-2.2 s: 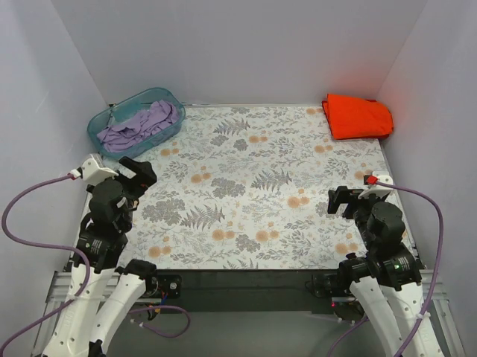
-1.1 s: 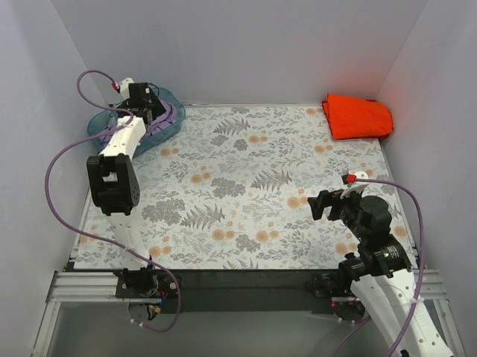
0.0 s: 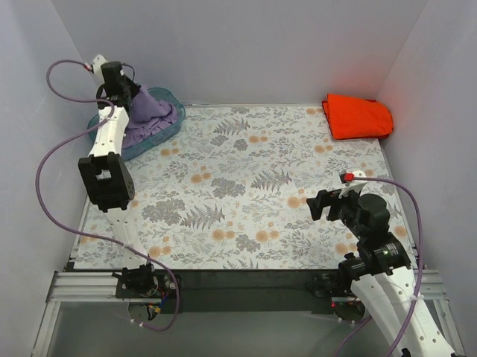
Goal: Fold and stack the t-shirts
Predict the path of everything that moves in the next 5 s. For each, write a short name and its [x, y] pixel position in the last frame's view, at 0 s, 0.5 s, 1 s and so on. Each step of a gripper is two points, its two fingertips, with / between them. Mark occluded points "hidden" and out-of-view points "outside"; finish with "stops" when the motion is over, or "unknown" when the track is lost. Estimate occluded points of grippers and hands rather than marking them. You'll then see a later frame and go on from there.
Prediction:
purple t-shirt: [143, 119] [199, 138] [268, 190] [267, 206] [267, 206] [267, 206] [268, 195] [255, 147] [239, 129] [245, 176] [254, 203]
robot's left gripper: [134, 86]/[136, 85] [251, 41]/[253, 41] [195, 128]/[198, 128] [170, 180]/[172, 180] [167, 188]/[170, 188] [168, 188]/[171, 187] [170, 186]/[172, 186] [156, 107]/[158, 106] [85, 91]/[88, 90] [121, 79]/[124, 79] [190, 151]/[194, 151]
robot's right gripper: [307, 199]/[330, 193] [324, 189]/[350, 184] [322, 192]/[348, 186] [303, 195]/[325, 194] [297, 191]/[312, 188] [292, 188]/[304, 185] [296, 173]/[296, 173] [361, 78]/[361, 78] [409, 105]/[409, 105] [391, 111]/[391, 111] [339, 153]/[339, 153]

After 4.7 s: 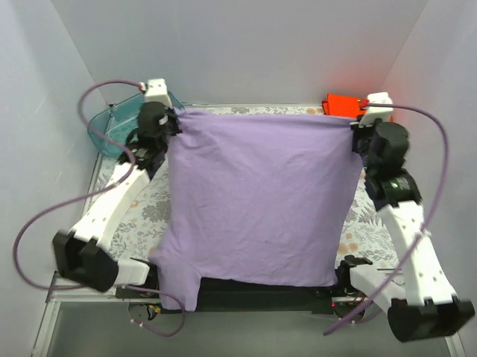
robot's left gripper: [170, 115]/[173, 115] [193, 145]/[199, 145] [192, 127]/[213, 124] [171, 161]/[190, 155] [168, 202]/[186, 195] [166, 209]/[180, 203] [165, 205]/[176, 200] [169, 209]/[173, 207] [154, 210]/[159, 207] [159, 195]/[171, 187] [171, 169]/[178, 166]
robot's right gripper: [360, 126]/[360, 126] [342, 154]/[342, 154] [344, 129]/[363, 129] [320, 157]/[332, 159] [300, 198]/[312, 199] [301, 200]/[312, 200] [300, 201]/[312, 201] [301, 200]/[312, 201] [310, 201]/[324, 203] [315, 192]/[328, 195] [324, 168]/[329, 169]

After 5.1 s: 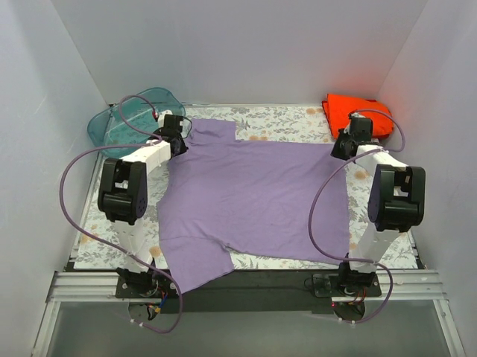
purple t-shirt: [247, 201] [247, 201] [246, 201] [245, 201] [245, 201] [245, 201] [245, 201] [245, 201] [244, 196] [241, 184] [241, 184]
robot's left gripper: [175, 151]/[179, 150] [171, 158]/[175, 157] [168, 162]/[172, 160] [162, 171]/[169, 168] [165, 171]/[178, 167] [165, 192]/[180, 186] [173, 207]/[186, 201] [171, 219]/[184, 211] [169, 212]/[180, 205] [169, 191]/[181, 183] [158, 211]/[166, 206]
robot's right gripper: [331, 153]/[332, 153] [340, 154]/[341, 155] [349, 155]/[351, 157] [347, 157]/[350, 159] [327, 153]/[334, 156] [316, 182]/[325, 185] [306, 196]/[314, 197] [310, 213]/[321, 214] [316, 203]/[328, 205] [316, 180]/[327, 181] [319, 201]/[333, 203]

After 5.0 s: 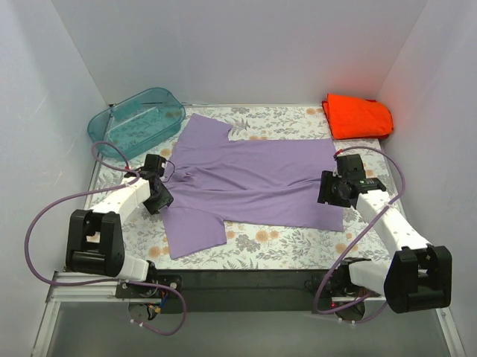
robot's left gripper: [158, 211]/[166, 205] [157, 212]/[165, 207] [162, 208]/[164, 207] [161, 212]/[162, 211] [161, 211]/[162, 210] [161, 211]/[162, 210] [161, 211]/[162, 210] [161, 211]/[162, 210] [161, 207]/[162, 206] [156, 211]/[157, 209] [152, 222]/[154, 220]
robot's right gripper: [319, 200]/[333, 203] [320, 204]/[334, 206] [322, 206]/[339, 209] [337, 220]/[349, 227] [331, 228]/[341, 235] [336, 224]/[345, 230] [336, 227]/[344, 232] [337, 227]/[340, 229] [344, 227]/[344, 227] [349, 232]/[349, 232] [353, 234]/[353, 234]

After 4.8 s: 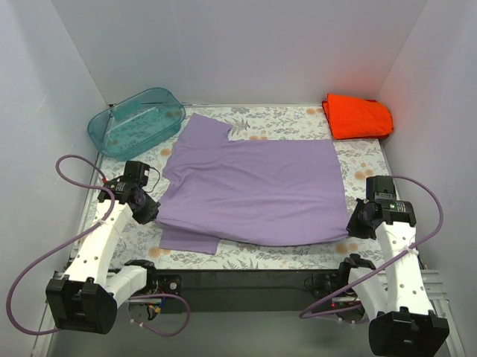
purple t-shirt: [245, 190] [245, 191] [244, 191] [240, 186] [238, 182] stops
robot's left gripper: [152, 218]/[154, 217] [150, 225]/[152, 223] [148, 229]/[150, 227] [150, 218]/[152, 217] [153, 201]/[155, 200] [156, 195]/[158, 195] [158, 193]/[160, 192] [157, 193]/[163, 190] [157, 197]/[176, 188] [176, 234]/[189, 229] [180, 234]/[192, 230]
robot's right gripper: [351, 234]/[351, 234] [356, 235]/[356, 235] [357, 230]/[357, 230] [353, 218]/[353, 218] [350, 201]/[350, 201] [346, 195]/[346, 195] [348, 196]/[348, 196] [342, 198]/[349, 200] [338, 192]/[352, 196] [328, 199]/[348, 205] [326, 202]/[346, 208]

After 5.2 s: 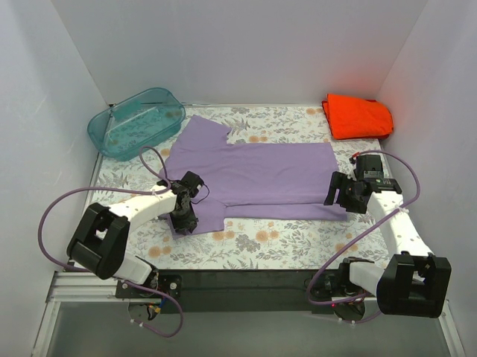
robot's left gripper: [185, 233]/[190, 231] [191, 208]/[192, 208] [198, 174]/[200, 174] [201, 164]/[204, 163] [189, 157]/[206, 152] [166, 190]/[172, 186] [160, 214]/[165, 211] [155, 210]/[171, 199] [177, 206]/[194, 198] [209, 203]/[221, 200] [213, 212]/[224, 210]
robot's right gripper: [325, 203]/[345, 209] [325, 204]/[345, 209] [322, 204]/[341, 209] [319, 205]/[338, 210] [321, 204]/[339, 209] [330, 202]/[336, 206] [333, 208]/[337, 213] [326, 201]/[334, 205] [286, 202]/[296, 201] [276, 206]/[281, 206] [275, 204]/[280, 203]

